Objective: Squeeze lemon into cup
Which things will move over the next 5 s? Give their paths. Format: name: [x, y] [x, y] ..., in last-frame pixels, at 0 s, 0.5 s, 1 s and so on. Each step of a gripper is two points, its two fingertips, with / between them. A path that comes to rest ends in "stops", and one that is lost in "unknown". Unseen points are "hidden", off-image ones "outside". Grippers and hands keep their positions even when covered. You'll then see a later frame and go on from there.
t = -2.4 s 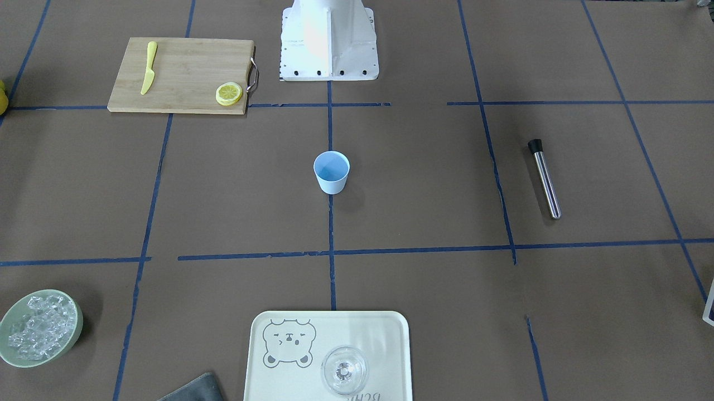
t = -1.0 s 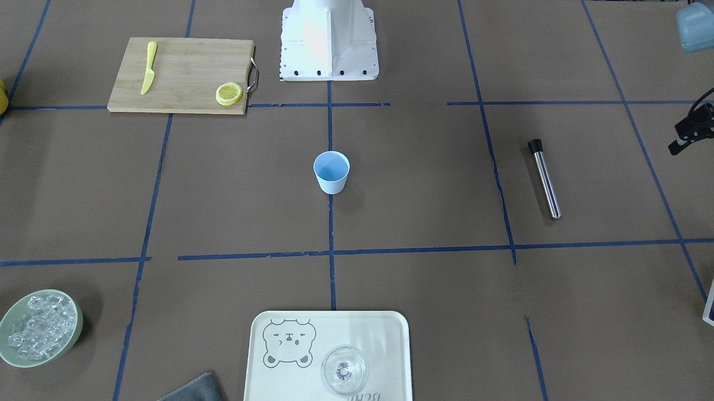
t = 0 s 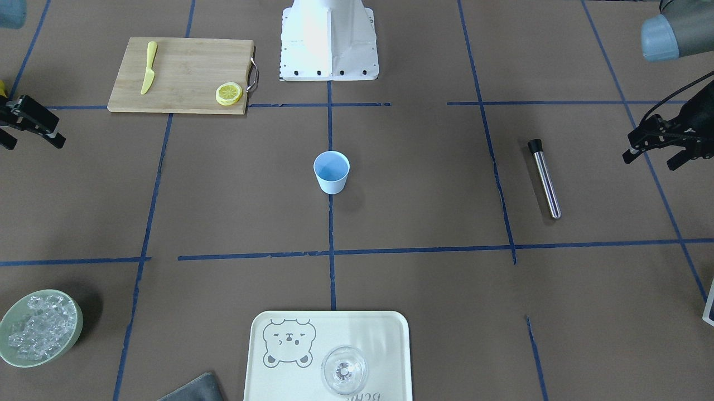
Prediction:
robot's left gripper: [668, 167]/[626, 161] [637, 179]/[597, 173] [617, 190]/[578, 185] [612, 197]/[573, 192] stops
robot's right gripper: [60, 145]/[15, 146] [140, 134]/[98, 134] [201, 113]/[164, 112] [235, 95]/[200, 94] [242, 90]/[207, 90] [243, 89]/[209, 89] [244, 89]/[210, 89] [244, 91]/[210, 92] [244, 94]/[210, 93] [246, 94]/[212, 94] [243, 96]/[220, 96]

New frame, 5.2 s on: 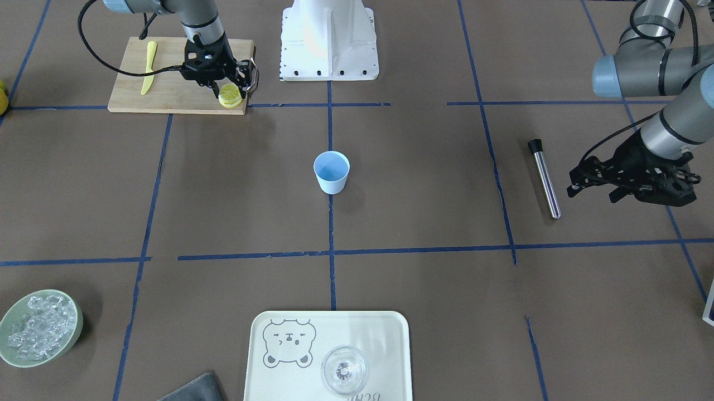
yellow lemon piece: [230, 95] [228, 94] [231, 95] [244, 99] [256, 103] [273, 118] [291, 136] [310, 152] [323, 159] [328, 158] [329, 164]
thin round lemon slice: [230, 98] [228, 97] [232, 100] [245, 108] [258, 116] stops
robot's right gripper: [242, 97]/[219, 97] [240, 97]/[217, 97] [240, 95]/[217, 95] [240, 97]/[217, 97] [262, 109]/[245, 109] [284, 120]/[267, 119] [303, 141]/[284, 140] [324, 164]/[304, 162] [336, 166]/[314, 163] [339, 163]/[318, 161] [342, 162]/[317, 159]

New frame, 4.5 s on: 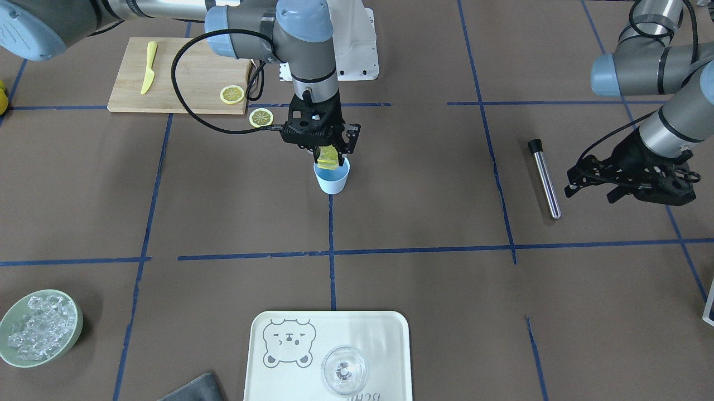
yellow lemon piece: [328, 158] [329, 164] [330, 169] [331, 174] stops
steel muddler with black tip: [546, 179] [546, 179] [546, 179] [546, 179] [546, 179] [546, 179] [546, 179] [546, 179] [547, 178] [550, 187] [553, 199]
robot's left gripper: [607, 200]/[567, 194] [607, 200]/[567, 194] [607, 200]/[568, 194] [601, 199]/[563, 196] [578, 190]/[542, 190] [572, 190]/[537, 190] [573, 191]/[538, 192] [571, 192]/[536, 193] [558, 194]/[542, 194] [555, 186]/[544, 186] [578, 193]/[565, 193]
robot's right gripper: [339, 163]/[318, 161] [342, 162]/[317, 159] [348, 158]/[312, 155] [323, 161]/[283, 158] [250, 186]/[204, 184] [170, 209]/[118, 211] [129, 214]/[75, 217] [122, 214]/[68, 217] [120, 214]/[66, 217] [113, 214]/[58, 217] [84, 210]/[29, 213]

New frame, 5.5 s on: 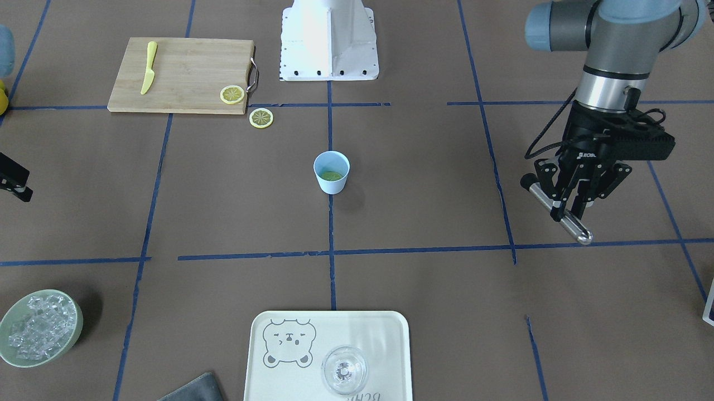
steel muddler with black tip: [557, 209] [511, 188] [464, 166] [418, 145] [394, 134] [374, 125] [366, 122] [356, 122] [341, 127] [333, 131] [331, 137]
robot's left gripper: [572, 219]/[556, 219] [510, 199]/[493, 198] [456, 174]/[439, 170] [431, 147]/[413, 139] [397, 128]/[380, 117] [389, 121]/[373, 113] [376, 110]/[361, 104] [361, 115]/[347, 110] [346, 121]/[332, 116] [340, 128]/[326, 122] [337, 133]/[323, 127]
robot's right gripper: [27, 197]/outside outside outside outside outside outside stops

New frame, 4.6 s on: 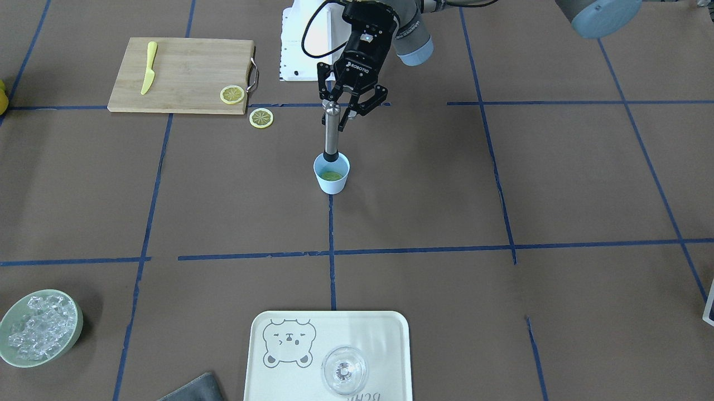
steel muddler with black tip: [331, 133] [330, 139] [330, 146] [330, 151] [331, 156] [329, 154] [327, 149] [329, 145] [345, 139] [361, 134] [381, 131]
robot's left gripper: [338, 129]/[324, 123] [337, 134]/[323, 129] [335, 141]/[322, 136] [335, 147]/[322, 142] [335, 151]/[323, 146] [336, 156]/[324, 151] [335, 155]/[322, 150] [327, 137]/[314, 132] [323, 101]/[308, 95] [341, 102]/[326, 96] [385, 126]/[370, 119]

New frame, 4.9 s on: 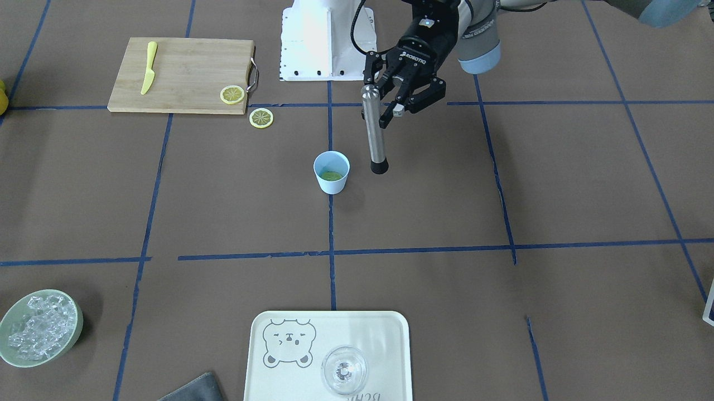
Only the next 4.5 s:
steel muddler with black tip: [375, 129] [418, 141] [451, 134] [483, 124] [514, 115] [541, 127] [564, 146] [564, 160] [563, 172] [550, 169]
robot's left gripper: [379, 124]/[364, 117] [419, 139]/[406, 132] [462, 121]/[449, 114] [486, 104]/[472, 96] [518, 114]/[505, 107] [548, 134]/[535, 130] [573, 160]/[561, 159] [576, 179]/[565, 180] [573, 187]/[562, 188] [557, 184]/[546, 185]

